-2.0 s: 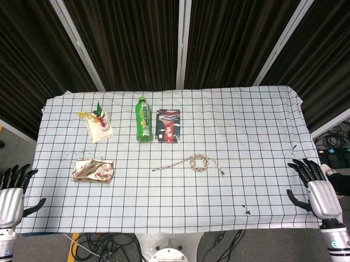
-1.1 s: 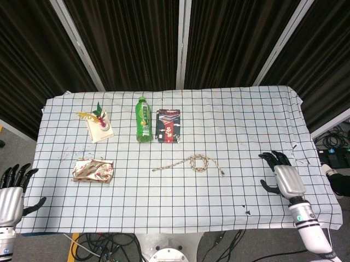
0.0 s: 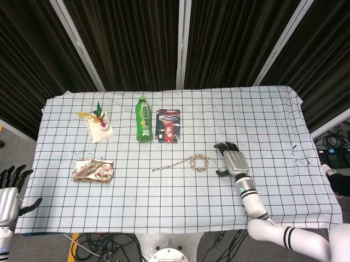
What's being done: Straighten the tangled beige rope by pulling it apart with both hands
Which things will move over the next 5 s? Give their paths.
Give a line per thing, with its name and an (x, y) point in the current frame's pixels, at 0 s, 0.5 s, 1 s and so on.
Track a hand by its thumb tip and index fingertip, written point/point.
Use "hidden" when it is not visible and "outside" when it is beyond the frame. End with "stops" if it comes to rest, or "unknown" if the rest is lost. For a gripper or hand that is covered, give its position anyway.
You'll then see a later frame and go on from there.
right hand: (217, 171)/(214, 146) (228, 165)/(226, 142) (220, 163)/(219, 154) (220, 162)/(219, 158) (221, 162)/(219, 158) stops

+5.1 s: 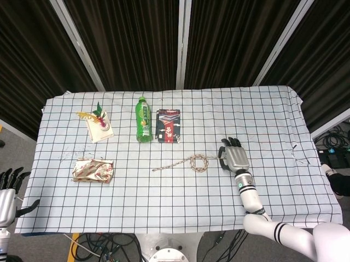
left hand: (40, 200)/(31, 172) (40, 200)/(31, 173) (40, 200)/(31, 173) (44, 197)/(37, 170) (72, 186)/(71, 162) (120, 175)/(124, 160) (154, 173)/(157, 164) (162, 169)/(164, 163) (163, 170)/(165, 165) stops

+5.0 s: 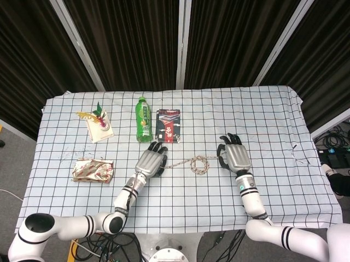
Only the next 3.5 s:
left hand: (163, 169)/(163, 167) (160, 167)/(160, 165) (142, 161)/(141, 159) (116, 162)/(116, 160) (110, 161)/(110, 159) (106, 161)/(106, 159) (102, 160)/(101, 150) (93, 157)/(93, 135)
right hand: (220, 157)/(218, 156) (223, 156)/(221, 155) (237, 155)/(235, 153) (256, 158)/(255, 156) (268, 158)/(267, 156) (269, 159)/(268, 158) (270, 160)/(270, 151) (273, 160)/(275, 140)

